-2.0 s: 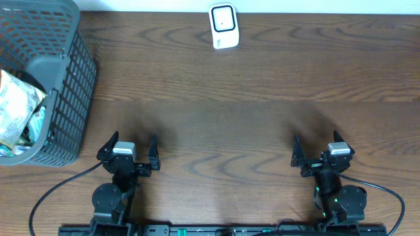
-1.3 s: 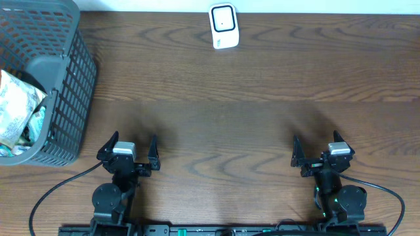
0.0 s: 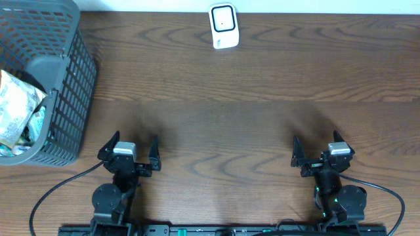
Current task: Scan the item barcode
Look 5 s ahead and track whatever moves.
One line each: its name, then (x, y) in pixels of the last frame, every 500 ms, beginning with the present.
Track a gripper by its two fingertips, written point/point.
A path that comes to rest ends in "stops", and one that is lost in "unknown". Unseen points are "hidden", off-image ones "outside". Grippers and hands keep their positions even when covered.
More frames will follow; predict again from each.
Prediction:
white snack bag: (14, 108) (14, 108) (14, 108) hidden (14, 108) (14, 108) (14, 108) (16, 108) (17, 108) (15, 98) (4, 56)
teal tissue pack: (5, 149) (5, 149) (5, 149) hidden hidden hidden hidden hidden hidden hidden (10, 142)
left gripper: (118, 130)/(156, 135) (125, 122)/(167, 140) (97, 88)/(151, 105) (26, 3)/(97, 23) outside (6, 85)/(32, 88) (3, 100)/(21, 105) (13, 108)/(30, 110) (18, 108)/(30, 110) (20, 106)/(30, 108) outside

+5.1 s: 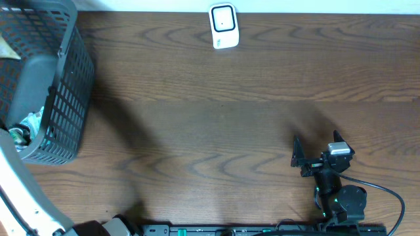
white snack bag: (2, 47) (93, 59) (184, 71) (208, 84) (216, 97) (223, 111) stops
teal wrapped packet: (33, 123) (33, 123) (33, 123) (33, 123) (33, 123) (33, 123) (34, 116) (35, 108) (47, 91) (106, 42) (174, 65)
left gripper: outside outside (192, 67)/(202, 69) (145, 74)/(157, 75) (88, 84)/(101, 83) (30, 93)/(44, 90) (21, 94)/(34, 91) (25, 94)/(35, 91) (39, 84)/(48, 83) (99, 39)/(108, 46) (170, 58)/(178, 66)

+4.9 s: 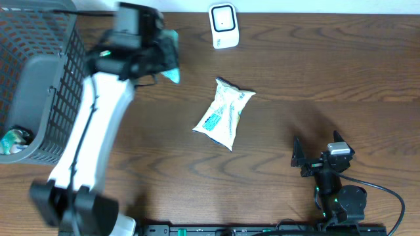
teal wrapped packet: (169, 57) (192, 94) (199, 102) stops
left gripper: (165, 50)/(172, 60) (188, 90)/(200, 90) (175, 77)/(194, 76) (70, 82)/(88, 80) (9, 92)/(24, 89) (10, 107)/(26, 106) (12, 123)/(28, 123) outside outside outside (136, 34)/(134, 52)

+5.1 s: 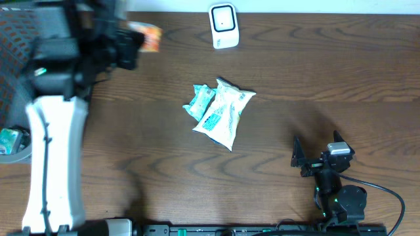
orange tissue pack: (144, 37) (160, 66) (175, 91) (178, 92) stops
teal tissue pack: (9, 141) (9, 141) (9, 141) (9, 141) (9, 141) (9, 141) hidden hidden hidden (76, 24) hidden
left gripper: (136, 34)/(134, 52) (155, 63)/(161, 72) (171, 88)/(184, 89) (165, 58)/(173, 72) (90, 51)/(94, 63) (1, 90)/(13, 86) (4, 122)/(18, 120) (14, 117)/(27, 118) (39, 73)/(49, 81) (64, 30)/(70, 44) (123, 44)/(132, 52)

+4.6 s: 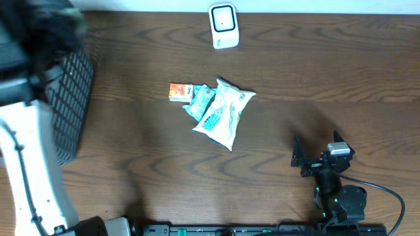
teal tissue pack: (76, 24) hidden hidden hidden (173, 75) stops
left gripper: (71, 18)/(76, 34) (142, 53)/(152, 58) (140, 46)/(149, 53) (119, 28)/(126, 41) (98, 10)/(104, 29) (67, 52)/(76, 64) (35, 95)/(47, 99) (9, 125)/(24, 124) (6, 109)/(19, 107) (3, 92)/(14, 90) (38, 72)/(46, 74)

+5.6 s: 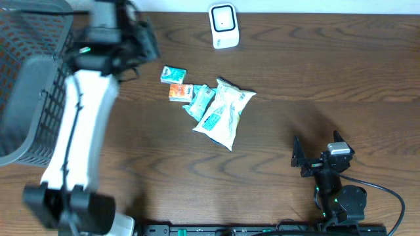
white snack bag: (224, 113) (224, 113) (224, 113) (224, 113) (224, 113) (224, 113) (224, 113) (224, 114) (225, 115) (229, 116) (233, 117)
left gripper: (148, 41)/(154, 56) (152, 89)/(168, 87) (146, 87)/(167, 84) (138, 60)/(153, 72) (133, 39)/(142, 62) stops
right gripper: (295, 136)/(335, 130) (295, 136)/(335, 130) (295, 136)/(335, 130) (292, 135)/(331, 127) (290, 128)/(329, 116) (292, 95)/(335, 75) (261, 86)/(289, 57) (219, 97)/(223, 61) (217, 115)/(215, 90) (216, 108)/(216, 88) (216, 101)/(217, 86)

